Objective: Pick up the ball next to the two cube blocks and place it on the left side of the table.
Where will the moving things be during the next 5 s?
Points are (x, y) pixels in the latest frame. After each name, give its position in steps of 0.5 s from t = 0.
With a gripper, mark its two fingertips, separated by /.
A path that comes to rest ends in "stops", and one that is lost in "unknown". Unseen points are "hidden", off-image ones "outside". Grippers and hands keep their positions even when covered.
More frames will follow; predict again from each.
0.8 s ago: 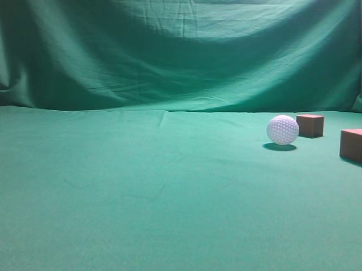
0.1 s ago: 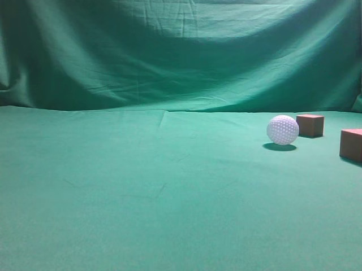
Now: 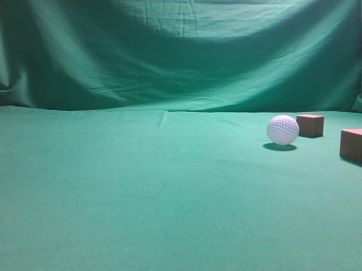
white golf ball: (283, 130) (283, 130) (283, 130) (283, 130) (283, 130) (283, 130) (280, 124) (221, 80) (89, 6) hidden hidden
robot's right gripper: outside outside outside outside (347, 37)/outside (262, 100)/(299, 105) (266, 131)/(286, 130) (221, 71)/(237, 76) (14, 11)/(36, 18) outside outside

